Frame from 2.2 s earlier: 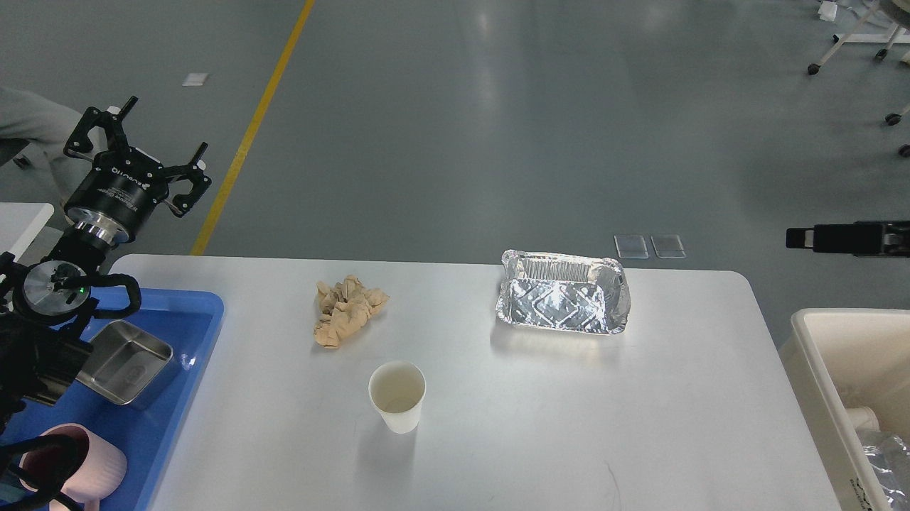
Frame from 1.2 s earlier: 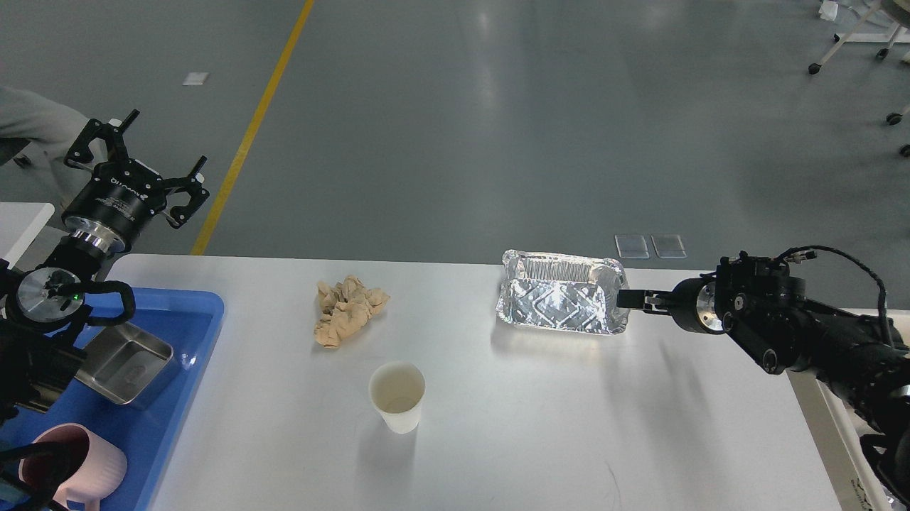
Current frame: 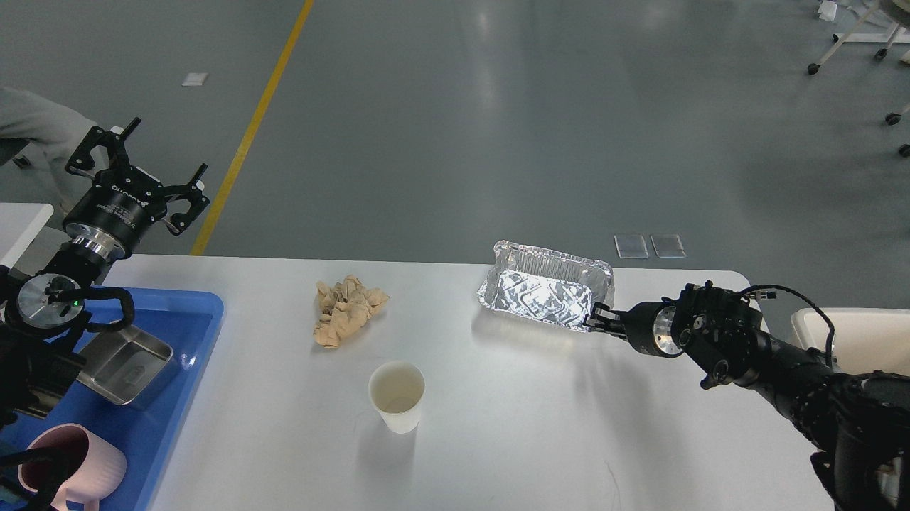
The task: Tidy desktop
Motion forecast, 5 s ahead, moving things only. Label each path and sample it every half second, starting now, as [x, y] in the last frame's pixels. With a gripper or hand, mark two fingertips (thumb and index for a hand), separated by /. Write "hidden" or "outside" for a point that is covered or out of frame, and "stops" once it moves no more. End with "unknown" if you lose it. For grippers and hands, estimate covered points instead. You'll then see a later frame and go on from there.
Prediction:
aluminum foil tray: [546, 287] [554, 281] [621, 295] [673, 334] [650, 368] [624, 373] [625, 366] [626, 360] [622, 351] stops
robot's left gripper: [146, 122]/[205, 164] [145, 123]/[204, 164] [155, 127]/[212, 169] [155, 123]/[212, 166] [156, 148]/[203, 193] [147, 142]/[190, 187] [225, 157]/[226, 204] [263, 258]/[234, 292] [218, 275]/[179, 301] [183, 303]/[137, 323] [272, 346]/[229, 356]
robot's right gripper: [587, 321]/[587, 321] [592, 306]/[592, 306] [688, 309]/[688, 309] [759, 348]/[759, 348] [720, 374]/[720, 374] [700, 375]/[700, 375] [703, 371]/[703, 371] [702, 360]/[702, 360] [699, 353]/[699, 353] stops

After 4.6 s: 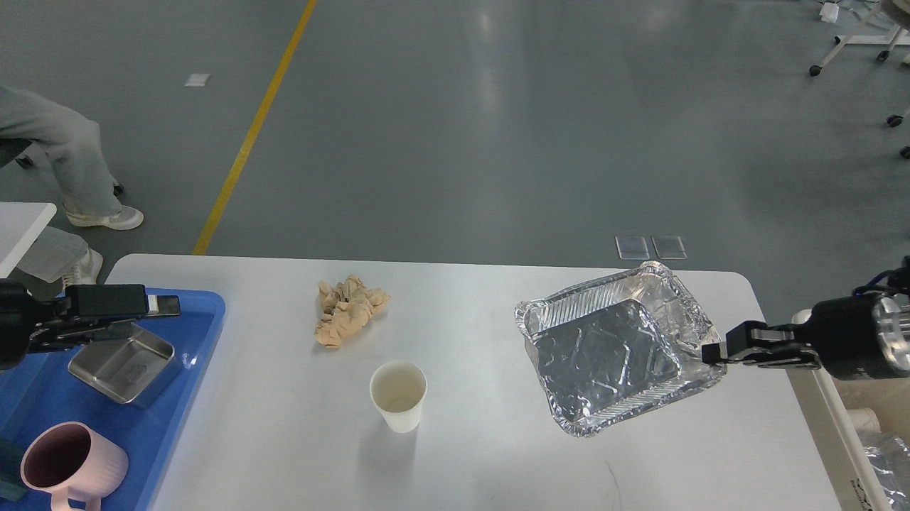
aluminum foil tray: [620, 348] [617, 353] [621, 367] [621, 371] [623, 372] [623, 370] [619, 367] [617, 366] [615, 369] stops
white paper cup: [398, 396] [398, 396] [398, 396] [402, 407] [395, 406] [357, 361] [364, 340] [450, 328] [516, 302] [557, 262] hidden
human hand on the left: outside outside outside outside [34, 172]/[44, 185] [26, 157]/[26, 168] outside outside outside [41, 104]/[48, 121] [293, 229]/[301, 243]
human hand on the right: outside outside [3, 97]/[20, 94] [28, 117]/[45, 125] [29, 122]/[45, 133] [28, 143]/[45, 154] outside outside [38, 114]/[48, 125] [65, 104]/[79, 116] [300, 142]/[312, 152]
robot's left gripper: [187, 305]/[141, 325] [309, 354]/[267, 364] [369, 375]/[336, 379] [389, 392]/[386, 393] [381, 397]/[379, 397] [340, 352]/[335, 353] [286, 224]/[281, 226] [301, 214]/[296, 216] [346, 233]/[324, 242] [245, 141]/[229, 180] [68, 24]/[87, 104]
robot's right gripper: [694, 352]/[694, 352] [694, 358]/[694, 358] [697, 371]/[697, 371] [696, 374]/[696, 374] [698, 375]/[698, 375] [697, 372]/[697, 372] [694, 369]/[694, 369] [692, 368]/[692, 368] [688, 370]/[688, 370] stops

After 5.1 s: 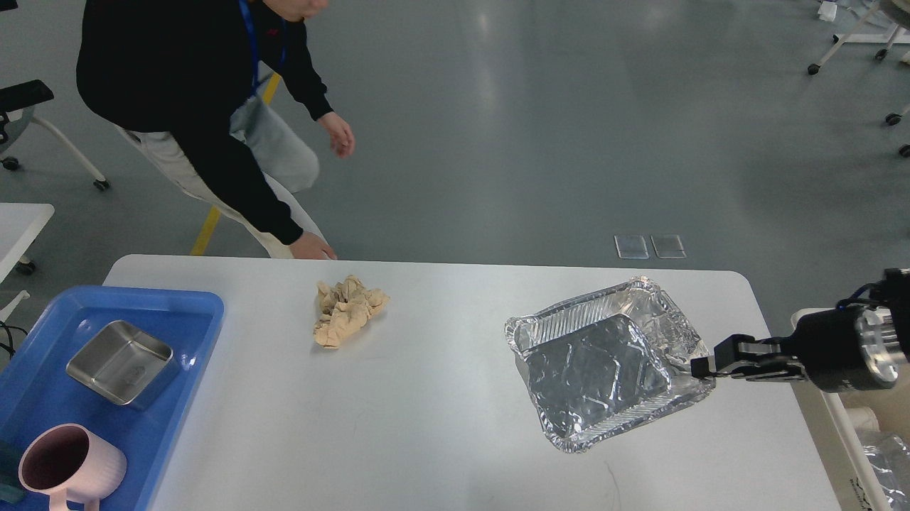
aluminum foil tray: [610, 363] [607, 365] [607, 365] [607, 368] [606, 370] [605, 373] [600, 382] stops
white paper cup: hidden hidden [486, 212] [543, 94] [418, 247] [316, 372] [316, 372] [316, 372] [316, 372] [317, 372] [331, 380]
human hand on the left: [328, 247]/[337, 260] outside [484, 199]/[485, 225] [540, 80]/[560, 104] [431, 228]/[410, 263] [345, 338]/[277, 387] [420, 118]/[416, 136] [464, 80]/[461, 94] [421, 54]/[417, 62] outside outside
human hand on the right: [333, 148]/[344, 158] outside [501, 199]/[506, 214] [550, 100]/[549, 120] [507, 99]/[509, 115] [472, 102]/[478, 115] [494, 137]/[497, 155] [576, 115]/[579, 123] [580, 78]/[584, 84] outside outside
robot's left gripper: outside/[53, 86] outside outside outside outside [147, 227]/[115, 274] [240, 262]/[199, 290] [291, 333]/[248, 341] [312, 360]/[273, 362] [306, 370]/[289, 371] [318, 377]/[318, 377]
robot's right gripper: [685, 365]/[685, 365] [682, 366]/[682, 366] [683, 367]/[683, 367] [682, 368]/[682, 368] [683, 370]/[683, 370] [680, 374]/[680, 374] [674, 382]/[674, 382] stops

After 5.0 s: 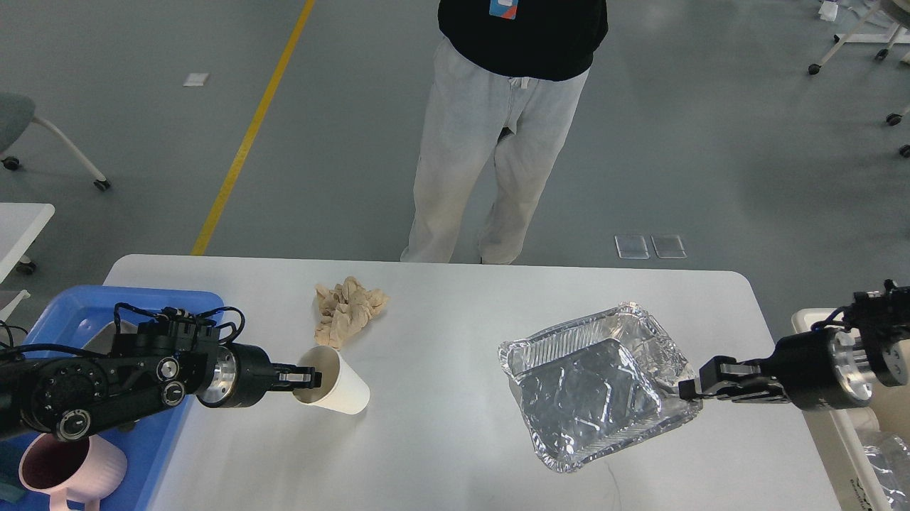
aluminum foil tray: [599, 386] [599, 385] [597, 383] [591, 382] [576, 387] [570, 387] [562, 387] [559, 378] [559, 376] [560, 374] [568, 372]
white paper cup: [331, 380] [291, 317] [230, 231] [214, 154] [400, 199] [512, 265] [583, 321] [587, 326] [594, 328] [606, 338] [615, 336]
robot's left gripper: [318, 376]/[318, 376] [308, 337]/[308, 337] [215, 230]/[215, 230] [201, 156]/[201, 156] [375, 190]/[375, 190] [544, 300]/[544, 300] [579, 308]/[579, 308] [574, 311]/[574, 311] [587, 312]/[572, 304] [627, 291]/[586, 273] [654, 180]/[600, 189]
robot's right gripper: [673, 388]/[673, 388] [673, 389]/[673, 389] [671, 386]/[671, 386] [665, 384]/[665, 384] [651, 388]/[651, 388] [648, 385]/[648, 385] [633, 383]/[633, 383] [632, 372]/[632, 372] [632, 370]/[632, 370] [633, 370]/[633, 370] [642, 368]/[642, 368]

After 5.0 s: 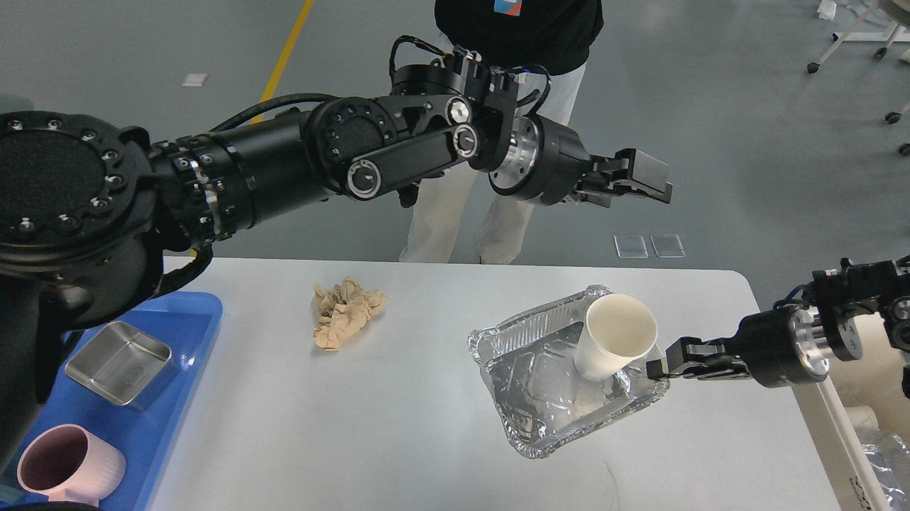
robot's left gripper: [660, 186]/[606, 192] [411, 164]/[380, 189] [238, 222]/[208, 250] [45, 246]/[14, 285] outside [146, 203]/[113, 233] [295, 254]/[262, 274] [342, 279]/[311, 296] [349, 308]/[332, 317] [349, 321]/[349, 321] [340, 304]/[340, 304]

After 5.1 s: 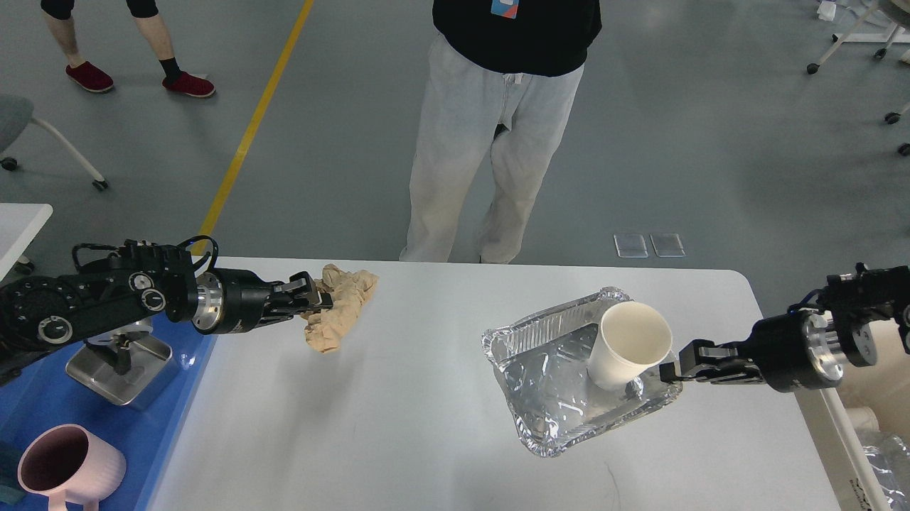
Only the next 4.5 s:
aluminum foil tray: [580, 370] [579, 365] [576, 364] [571, 364] [564, 362] [557, 360] [547, 362] [539, 356] [536, 343] [531, 337]
white paper cup: [628, 345] [626, 339] [623, 339] [618, 339] [613, 338] [606, 334] [595, 336] [586, 331] [582, 319] [591, 311]
crumpled brown paper: [337, 305] [238, 303] [190, 269] [183, 233] [268, 230] [390, 265] [455, 284] [494, 306] [501, 327] [524, 337]
robot's left gripper: [328, 300]/[328, 300] [222, 296]/[222, 296] [62, 230]/[62, 230] [27, 186]/[27, 186] [263, 223]/[263, 223] [380, 248]/[380, 248] [440, 265]/[440, 265] [499, 293]/[499, 293] [494, 312]/[494, 312] [525, 317]/[514, 322]
robot's right gripper: [654, 371]/[654, 371] [652, 364]/[652, 364] [650, 366]/[650, 366] [648, 366]/[648, 366] [637, 359]/[637, 359] [631, 358]/[631, 358] [620, 358]/[620, 358] [610, 347]/[610, 347] [606, 339]/[606, 339] [601, 333]/[601, 333]

